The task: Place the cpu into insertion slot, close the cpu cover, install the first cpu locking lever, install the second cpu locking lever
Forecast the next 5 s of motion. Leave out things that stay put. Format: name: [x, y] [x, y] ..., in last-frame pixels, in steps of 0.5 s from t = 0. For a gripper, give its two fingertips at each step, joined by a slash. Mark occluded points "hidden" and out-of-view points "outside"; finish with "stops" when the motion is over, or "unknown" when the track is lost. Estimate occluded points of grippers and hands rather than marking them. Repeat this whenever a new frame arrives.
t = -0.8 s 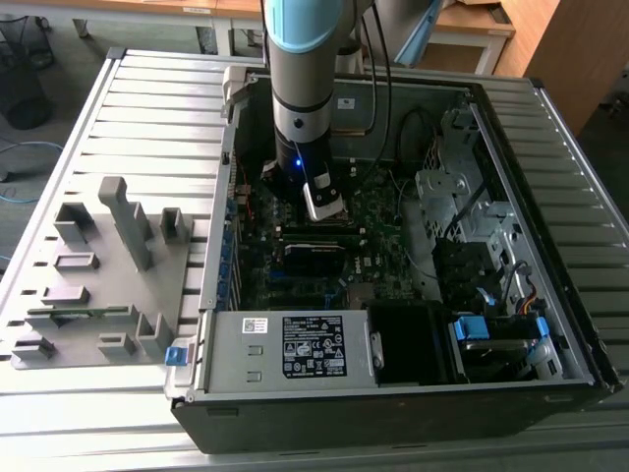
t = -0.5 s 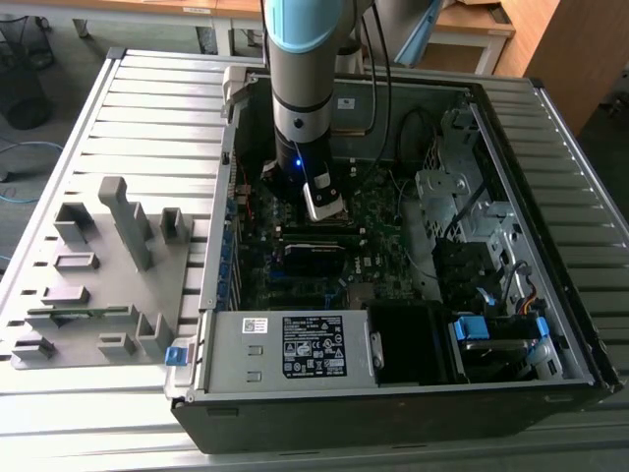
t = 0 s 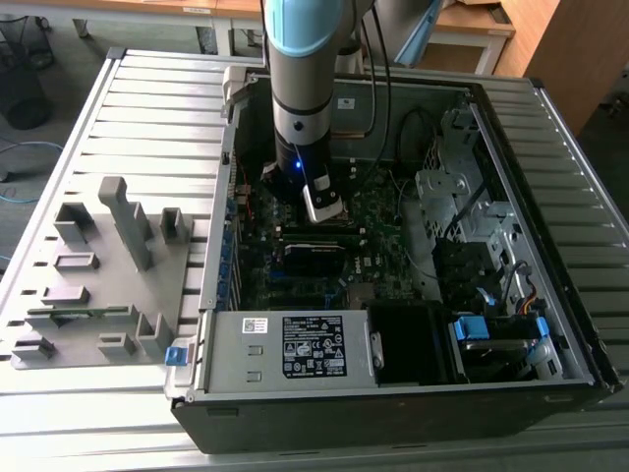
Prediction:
black robot gripper: [297, 221]/[302, 221] [297, 222]/[302, 222] [296, 223]/[301, 223] [295, 223]/[300, 223] [295, 222]/[300, 222] [295, 219]/[300, 219] [298, 215]/[303, 215] [303, 211]/[308, 211] [307, 207]/[312, 207] [312, 204]/[316, 204] [316, 201]/[321, 201]

